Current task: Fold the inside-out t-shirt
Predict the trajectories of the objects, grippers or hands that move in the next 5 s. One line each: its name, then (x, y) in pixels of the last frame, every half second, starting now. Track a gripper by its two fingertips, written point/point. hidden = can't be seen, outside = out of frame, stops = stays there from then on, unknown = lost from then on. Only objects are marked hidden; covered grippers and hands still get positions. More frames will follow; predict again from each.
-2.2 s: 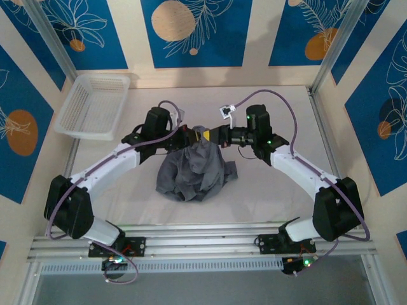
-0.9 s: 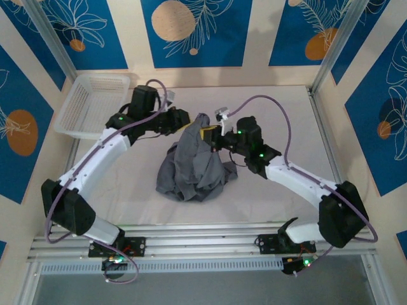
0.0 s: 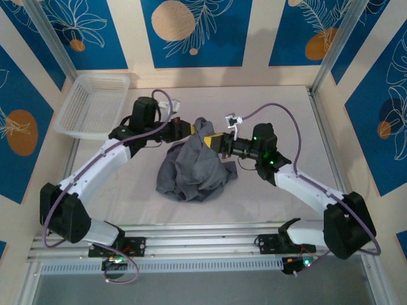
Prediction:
robot's left gripper: (194, 130)/(194, 130) (183, 130)/(183, 130) (190, 135)/(190, 135) (177, 136)/(177, 136) (170, 132)/(177, 130) (198, 148)/(209, 148) (198, 136)/(198, 136) (202, 128)/(202, 127) (202, 130)/(202, 130) (185, 136)/(188, 135) (185, 146)/(193, 143)
robot's right gripper: (205, 138)/(206, 138) (218, 175)/(224, 169) (201, 146)/(206, 140) (201, 140)/(201, 140) (206, 136)/(207, 136) (204, 138)/(204, 138) (204, 139)/(205, 139) (218, 143)/(222, 142) (208, 140)/(211, 138) (210, 137)/(210, 137) (209, 137)/(209, 137)

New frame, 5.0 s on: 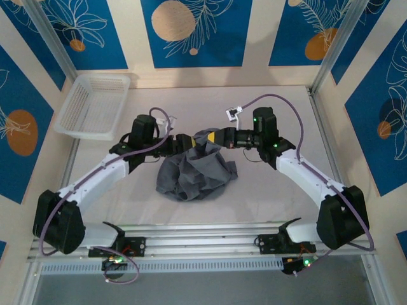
grey t-shirt: (196, 168) (196, 165) (196, 161) (197, 162) (198, 169) (199, 166) (200, 164) (200, 162) (202, 164) (205, 170) (206, 171)
robot's left gripper: (186, 147)/(194, 143) (197, 141)/(200, 137) (195, 130)/(195, 130) (174, 131)/(181, 132) (188, 146)/(195, 143) (200, 121)/(203, 117) (211, 134)/(211, 134) (200, 128)/(200, 128) (186, 113)/(186, 113) (164, 134)/(175, 133) (157, 173)/(168, 168)
robot's right gripper: (209, 137)/(209, 137) (208, 135)/(208, 135) (219, 139)/(219, 139) (226, 131)/(226, 131) (224, 144)/(225, 144) (230, 125)/(230, 125) (229, 124)/(229, 124) (232, 128)/(232, 128) (235, 135)/(235, 135) (261, 137)/(268, 141) (197, 172)/(206, 167)

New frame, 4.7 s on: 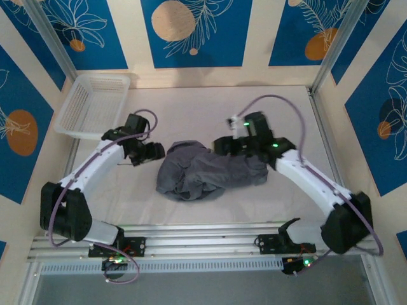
grey t-shirt: (206, 172) (207, 171) (207, 170) (211, 169) (220, 166) stops
robot's left gripper: (147, 160)/(162, 156) (166, 165)/(167, 165) (163, 154)/(173, 149) (176, 174)/(182, 174) (186, 160)/(191, 160) (200, 167)/(213, 179) (204, 158)/(204, 158) (210, 150)/(210, 150) (192, 133)/(194, 133) (179, 139)/(189, 140) (200, 150)/(216, 155)
robot's right gripper: (214, 145)/(224, 144) (203, 168)/(203, 168) (234, 137)/(234, 137) (270, 138)/(270, 138) (228, 145)/(240, 142) (235, 152)/(247, 151) (236, 156)/(245, 155) (212, 162)/(221, 157) (216, 149)/(217, 149) (222, 147)/(222, 147) (219, 150)/(219, 149)

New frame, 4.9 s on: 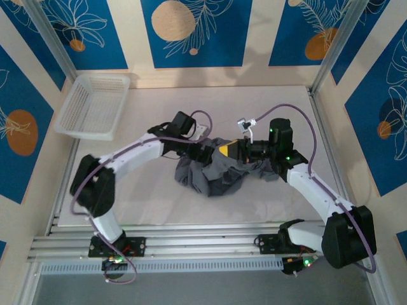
robot's left gripper: (198, 153)/(213, 158) (207, 135)/(208, 135) (211, 142)/(211, 142) (213, 142)/(213, 142) (200, 141)/(203, 140) (184, 139)/(192, 139) (193, 143)/(197, 147) (197, 151)/(200, 155) (203, 153)/(203, 153) (182, 173)/(182, 173) (174, 176)/(174, 176)
robot's right gripper: (220, 149)/(220, 149) (234, 142)/(235, 142) (240, 139)/(247, 138) (209, 158)/(213, 152) (207, 152)/(207, 152) (204, 142)/(204, 142) (199, 154)/(199, 153) (202, 150)/(202, 150) (203, 153)/(203, 151) (214, 154)/(221, 149) (207, 175)/(215, 172)

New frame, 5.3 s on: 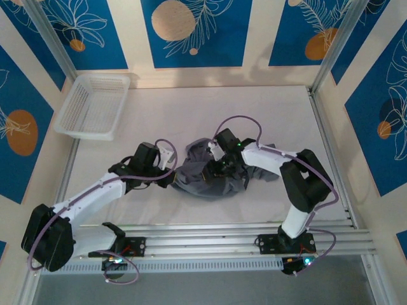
robot's left gripper: (174, 176)/(174, 176) (169, 175)/(174, 177) (188, 152)/(195, 159) (209, 171)/(210, 172) (206, 156)/(206, 156) (202, 152)/(202, 152) (199, 142)/(199, 142) (192, 141)/(199, 144) (206, 157)/(213, 163) (207, 138)/(207, 138) (209, 134)/(209, 134)
robot's right gripper: (205, 177)/(214, 175) (214, 163)/(215, 163) (214, 172)/(214, 172) (216, 173)/(216, 173) (225, 182)/(225, 181) (209, 175)/(219, 170) (207, 166)/(207, 166) (216, 155)/(217, 155) (215, 161)/(215, 161) (227, 164)/(229, 163) (223, 152)/(226, 151)

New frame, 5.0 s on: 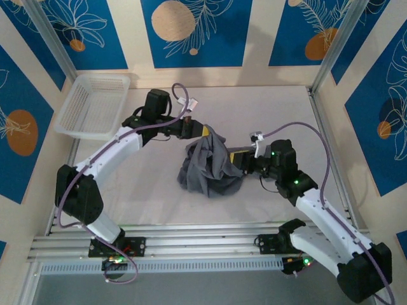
robot's left gripper: (209, 133)/(209, 133) (210, 132)/(210, 132) (210, 132)/(210, 132) (196, 134)/(201, 134) (201, 151)/(206, 158) (203, 155)/(204, 156) (197, 133)/(197, 133) (201, 137)/(201, 137) (200, 134)/(200, 134) (190, 132)/(195, 134) (194, 157)/(200, 159)
robot's right gripper: (231, 155)/(233, 154) (212, 144)/(219, 145) (214, 148)/(214, 148) (226, 136)/(226, 136) (224, 138)/(224, 139) (223, 139)/(223, 140) (232, 147)/(234, 150) (221, 145)/(226, 142) (214, 142)/(214, 142) stops

